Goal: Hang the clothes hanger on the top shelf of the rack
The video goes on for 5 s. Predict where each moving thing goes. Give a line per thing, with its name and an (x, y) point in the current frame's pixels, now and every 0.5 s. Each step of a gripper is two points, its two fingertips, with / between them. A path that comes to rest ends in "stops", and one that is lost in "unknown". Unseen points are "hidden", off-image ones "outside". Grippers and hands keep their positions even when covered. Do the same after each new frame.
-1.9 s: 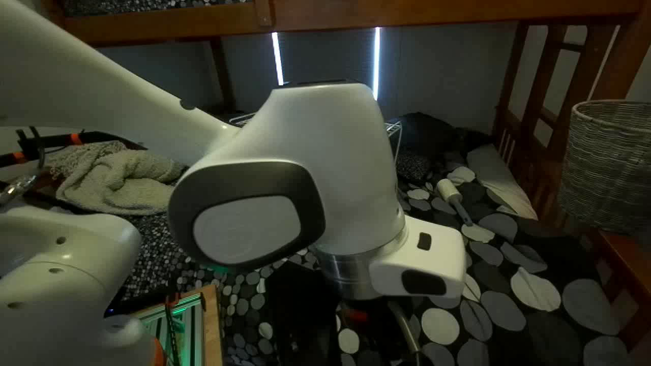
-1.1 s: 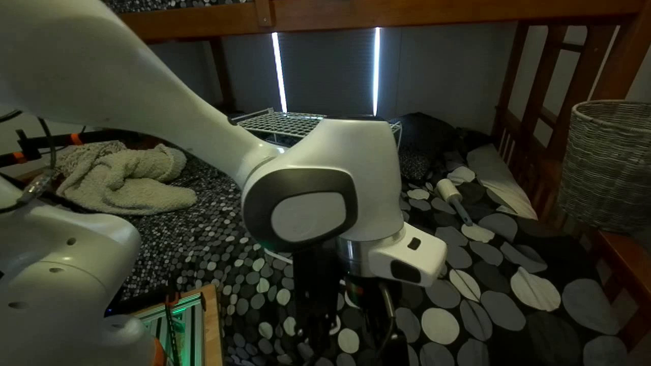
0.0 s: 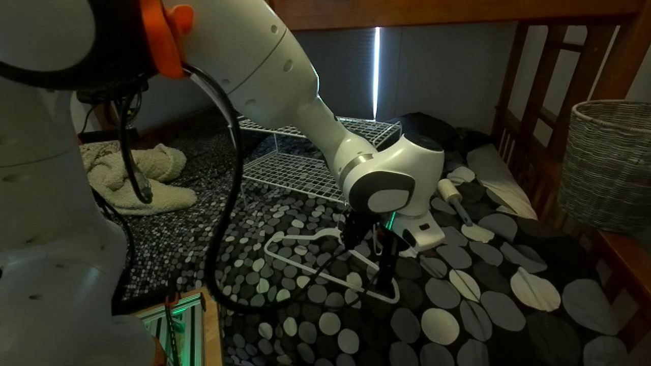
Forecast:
gripper: (381, 290)/(385, 261) (376, 279)/(380, 253) (371, 268)/(379, 244) (365, 268)/(375, 243) (360, 277)/(372, 252) (364, 276)/(377, 251) (368, 269)/(375, 256) (372, 262)/(373, 260) stops

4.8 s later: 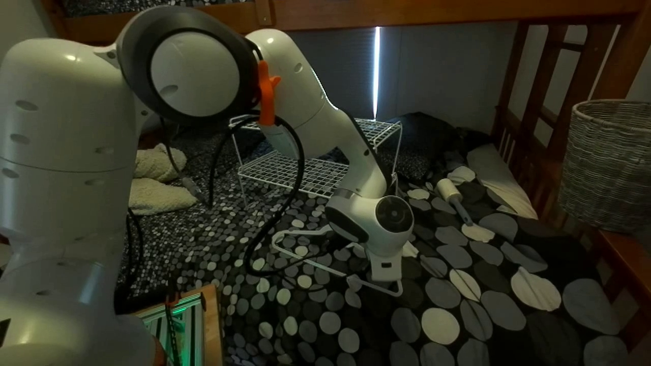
white clothes hanger: (338, 255) (342, 253) (346, 250) (350, 245) (351, 246) (351, 247) (350, 247) (349, 250) (348, 252) (350, 249) (348, 247)
gripper: (371, 263)/(373, 261) (373, 261)/(374, 260) (378, 258)/(380, 257) (379, 251)/(380, 250) (376, 254)/(378, 252) (377, 252)/(378, 251) (369, 249)/(370, 248) (367, 250)/(368, 248) (366, 261)/(367, 260) stops

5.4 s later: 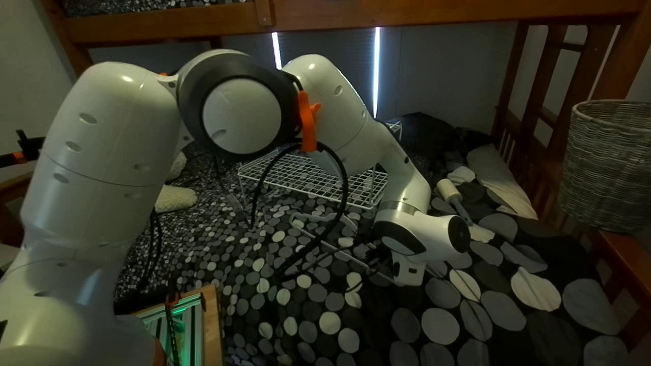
white clothes hanger: (346, 244) (346, 235) (342, 230) (342, 224) (342, 217) (341, 212) (341, 205) (347, 204) stops
gripper: (366, 256)/(367, 255) (364, 247)/(364, 247) (358, 240)/(358, 240) (357, 240)/(358, 240) (358, 233)/(359, 233) (359, 229)/(359, 229) (364, 221)/(364, 221) (366, 216)/(366, 215) (363, 217)/(363, 217) (360, 220)/(360, 220) (357, 224)/(359, 223)

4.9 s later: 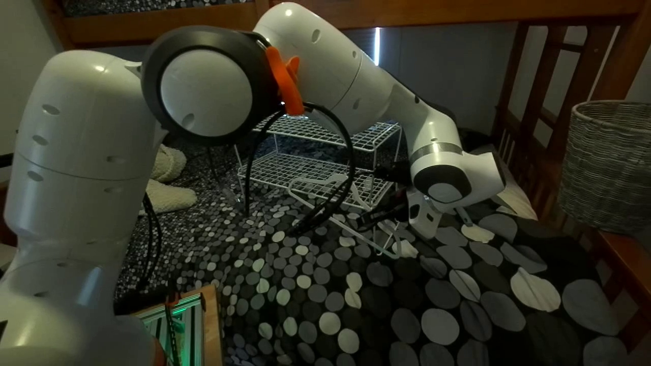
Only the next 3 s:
white clothes hanger: (345, 207) (353, 205) (360, 204) stops
gripper: (357, 224)/(358, 223) (359, 221)/(371, 216) (372, 216)/(389, 201) (384, 208)/(395, 187) (392, 194)/(392, 170) (395, 180)/(385, 154) (395, 170)/(375, 145)

